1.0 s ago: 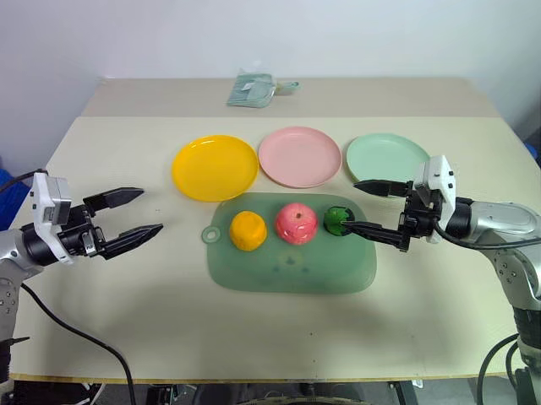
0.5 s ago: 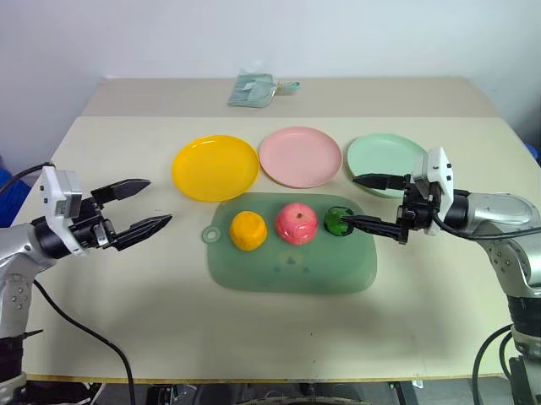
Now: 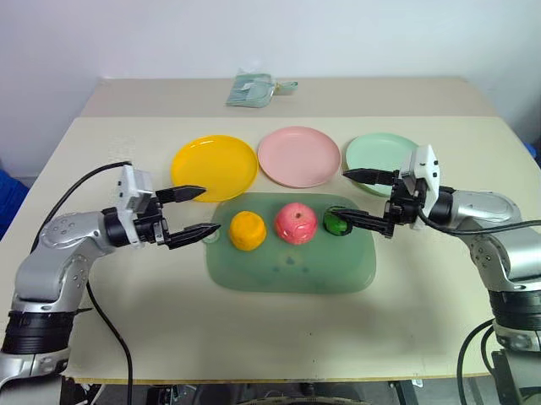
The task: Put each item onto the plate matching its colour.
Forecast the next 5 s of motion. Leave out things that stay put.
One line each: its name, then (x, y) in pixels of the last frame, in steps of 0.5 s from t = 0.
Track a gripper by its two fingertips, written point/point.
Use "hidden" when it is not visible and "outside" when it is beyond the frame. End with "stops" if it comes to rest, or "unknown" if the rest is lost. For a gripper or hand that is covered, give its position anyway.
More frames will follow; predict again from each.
orange fruit: (248, 230) (248, 230) (250, 229) (206, 133) (200, 150) stops
pink apple: (296, 223) (296, 223) (296, 223) (296, 223) (296, 223) (294, 222) (292, 220) (287, 210) (275, 190) (281, 177) (283, 165)
left gripper: (207, 190)/(221, 224) (242, 202)/(250, 238) (250, 213)/(258, 245) (194, 124)/(224, 142) (188, 135)/(216, 145) (199, 157)/(221, 179) (207, 185)/(221, 219) (209, 192)/(222, 229) (206, 181)/(222, 216) (205, 171)/(222, 206) (207, 168)/(223, 204)
right gripper: (341, 174)/(328, 211) (333, 171)/(319, 212) (332, 173)/(318, 214) (334, 134)/(309, 169) (321, 142)/(298, 175) (310, 163)/(292, 198) (295, 187)/(284, 226) (286, 189)/(277, 226) (277, 170)/(265, 205) (304, 131)/(283, 163) (330, 121)/(307, 152)

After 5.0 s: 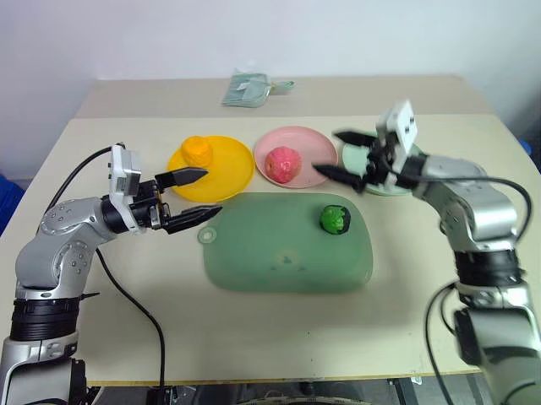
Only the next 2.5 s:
green and black mangosteen: (335, 219) (334, 219) (335, 216) (350, 194) (380, 144) (358, 164)
left gripper: (209, 171)/(223, 207) (220, 179)/(231, 216) (219, 183)/(230, 220) (220, 180)/(232, 216) (222, 167)/(239, 200) (221, 170)/(237, 202)
right gripper: (332, 133)/(311, 165) (335, 190)/(322, 222) (335, 197)/(322, 222) (351, 181)/(336, 199) (394, 118)/(368, 131) (391, 97)/(353, 115)

